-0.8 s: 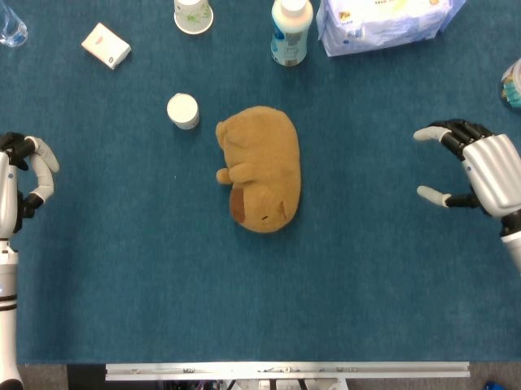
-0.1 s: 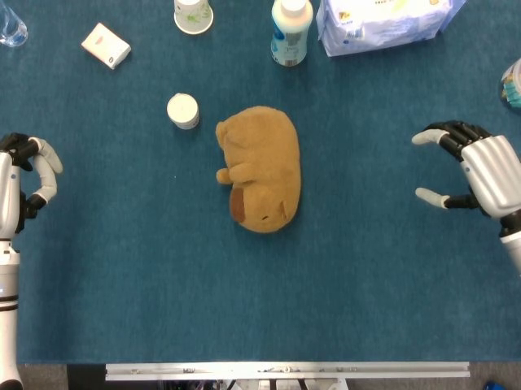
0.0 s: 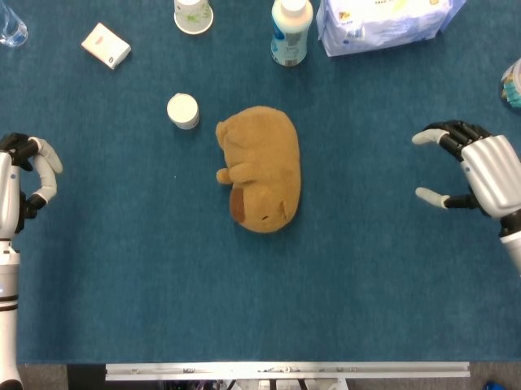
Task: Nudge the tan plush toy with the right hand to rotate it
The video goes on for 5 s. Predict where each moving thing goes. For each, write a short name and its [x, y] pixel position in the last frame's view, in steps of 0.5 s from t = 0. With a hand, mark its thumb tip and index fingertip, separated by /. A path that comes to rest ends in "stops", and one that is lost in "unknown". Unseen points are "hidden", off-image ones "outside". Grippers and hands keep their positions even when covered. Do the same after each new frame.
left robot hand: [38, 158]/[59, 171] [32, 159]/[54, 171] [28, 159]/[50, 171] [26, 161]/[49, 173] [19, 161]/[42, 172] [13, 160]/[37, 172] stops
right robot hand: [418, 192]/[414, 141] [412, 164]/[393, 130] [409, 136]/[370, 110] [383, 119]/[340, 80] [348, 111]/[308, 75] [337, 126]/[295, 97] [331, 133]/[288, 108] [339, 115]/[296, 85] [321, 141]/[277, 119] [332, 124]/[288, 98] [327, 130]/[281, 106]

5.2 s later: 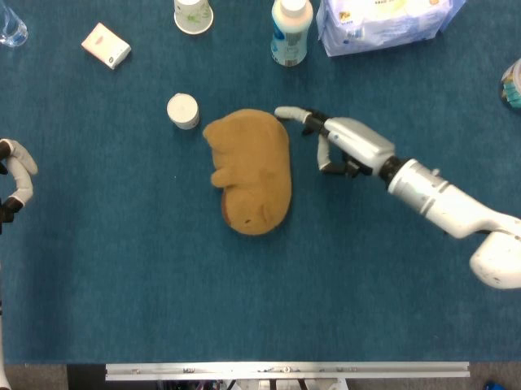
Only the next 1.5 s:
left robot hand: [11, 160]/[34, 171] [18, 159]/[41, 171] [22, 154]/[45, 166] [28, 142]/[51, 155]
right robot hand: [323, 135]/[277, 112] [388, 127]/[335, 90] [467, 140]/[440, 106] [514, 144]/[498, 109]

